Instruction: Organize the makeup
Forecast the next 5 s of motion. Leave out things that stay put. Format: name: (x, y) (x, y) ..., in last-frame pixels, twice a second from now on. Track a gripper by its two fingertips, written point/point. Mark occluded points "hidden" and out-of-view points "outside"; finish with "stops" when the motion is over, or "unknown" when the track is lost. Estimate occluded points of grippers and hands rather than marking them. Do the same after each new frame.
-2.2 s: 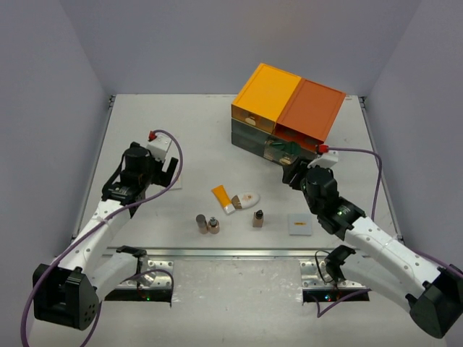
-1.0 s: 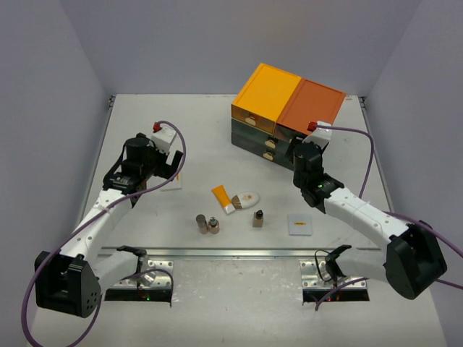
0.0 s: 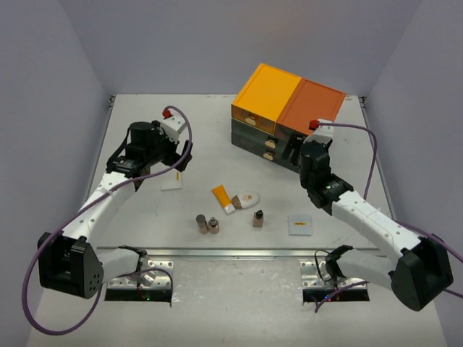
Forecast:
clear drawer of the yellow compartment: (261, 106) (261, 106) (261, 106) (261, 106) (256, 113) (249, 123) (242, 131) stops
robot's left gripper: (174, 144)/(193, 158) (229, 121)/(246, 138) (240, 113)/(258, 127) (248, 117)/(256, 123) (248, 119)/(255, 124) (232, 138)/(238, 144) (228, 143)/(235, 149) (202, 128)/(225, 145) (124, 138)/(154, 146) (117, 165)/(147, 171) (115, 167)/(145, 172)
robot's right gripper: (288, 141)/(308, 145) (289, 149)/(310, 149) (289, 154)/(310, 153) (289, 157)/(310, 156) (291, 161)/(312, 160) (289, 169)/(310, 167) (286, 178)/(307, 176) (266, 186)/(283, 175) (235, 194)/(248, 179) (215, 195)/(228, 183) (215, 201)/(228, 191)

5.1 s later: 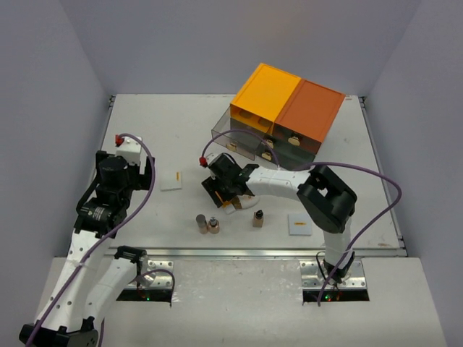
orange tube with white cap: (224, 200) (222, 200) (218, 192) (226, 155) (235, 122) (245, 137) stops
robot's right gripper: (216, 202)/(228, 192) (218, 200)/(224, 196) (212, 190)/(215, 186) (194, 135)/(198, 131) (228, 117)/(236, 109) (232, 123)/(242, 111) (219, 191)/(229, 171) (219, 196)/(241, 190) (232, 192)/(255, 196) (236, 192)/(258, 198) (234, 194)/(257, 200)

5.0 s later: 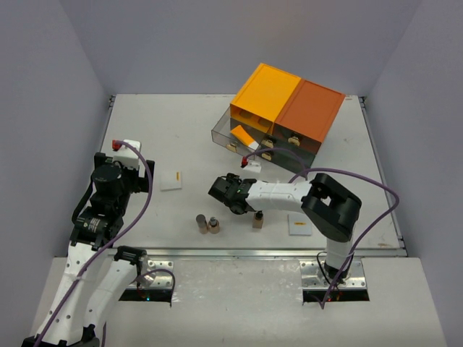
white oval bottle with brown cap: hidden hidden hidden hidden hidden (197, 138) (220, 100) (231, 114) (237, 118) (245, 120) (246, 120)
robot's left gripper: (118, 164)/(148, 171) (118, 164)/(148, 171) (118, 164)/(148, 171) (118, 164)/(148, 171) (118, 164)/(148, 171) (118, 164)/(148, 171) (118, 164)/(148, 171) (118, 164)/(148, 171) (119, 164)/(149, 171) (146, 128)/(171, 143) (202, 126)/(217, 148)
robot's right gripper: (234, 194)/(257, 200) (231, 195)/(251, 199) (227, 195)/(242, 195) (219, 201)/(232, 196) (213, 196)/(224, 186) (195, 171)/(206, 157) (221, 101)/(236, 90) (231, 121)/(242, 108) (235, 123)/(253, 104) (257, 98)/(283, 86) (294, 108)/(320, 108)

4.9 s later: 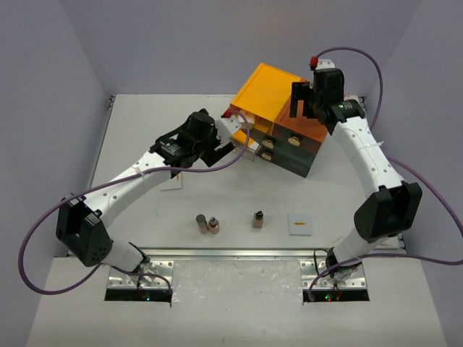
clear drawer of the yellow compartment: (241, 134) (246, 127) (259, 109) stops
wide clear drawer with gold handle: (277, 133) (277, 133) (277, 133) (277, 133) (277, 133) (277, 133) (277, 133) (277, 133) (277, 133) (272, 140) (266, 149)
robot's left gripper: (200, 129)/(215, 151) (206, 119)/(221, 140) (220, 100)/(240, 117) (218, 105)/(238, 120) (176, 125)/(200, 141) (151, 159)/(174, 172) (154, 156)/(177, 169) (155, 156)/(178, 170) stops
robot's right gripper: (295, 108)/(321, 108) (290, 109)/(316, 109) (289, 108)/(314, 108) (293, 113)/(316, 113) (269, 135)/(294, 137) (249, 143)/(270, 148) (262, 143)/(280, 151) (262, 140)/(278, 147) (267, 140)/(274, 144) (263, 143)/(271, 146) (251, 163)/(259, 165)

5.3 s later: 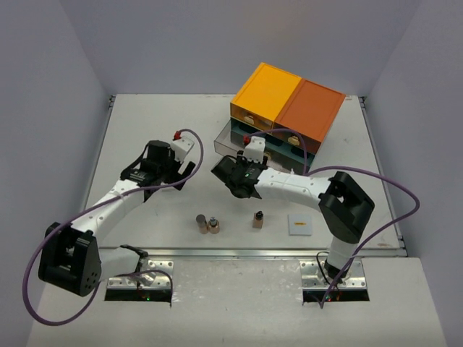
white square palette with orange label: (171, 181) (171, 181) (171, 181) (171, 181) (171, 181) (170, 180) (179, 157) hidden hidden (244, 147) (244, 148)
robot's left gripper: (162, 163)/(182, 178) (163, 169)/(182, 181) (164, 175)/(184, 186) (163, 173)/(183, 183) (163, 175)/(182, 183) (165, 175)/(181, 183) (166, 146)/(183, 155) (242, 115)/(256, 132) (242, 125)/(255, 140) (240, 132)/(253, 147) (237, 131)/(254, 148)
robot's right gripper: (248, 167)/(259, 170) (240, 168)/(264, 171) (245, 174)/(270, 176) (248, 174)/(273, 176) (250, 172)/(275, 174) (252, 171)/(277, 173) (250, 175)/(275, 172) (278, 177)/(305, 177) (282, 179)/(309, 180) (283, 182)/(309, 182) (287, 189)/(314, 190)

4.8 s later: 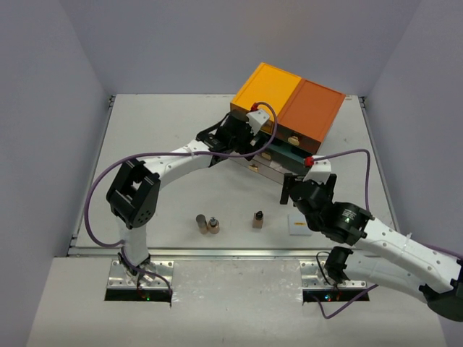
robot's left gripper: (238, 131)/(255, 149) (236, 123)/(254, 141) (218, 107)/(240, 128) (205, 114)/(227, 135) (206, 115)/(228, 136) (207, 115)/(229, 136) (208, 115)/(230, 137) (208, 115)/(229, 137) (199, 111)/(221, 131) (184, 110)/(208, 127) (174, 130)/(197, 145)
robot's right gripper: (286, 186)/(313, 187) (284, 201)/(310, 201) (289, 225)/(314, 227) (285, 217)/(308, 221) (288, 222)/(312, 225) (287, 220)/(310, 223) (286, 224)/(310, 226) (290, 227)/(308, 229) (284, 222)/(303, 221) (265, 186)/(283, 179) (261, 147)/(281, 149)

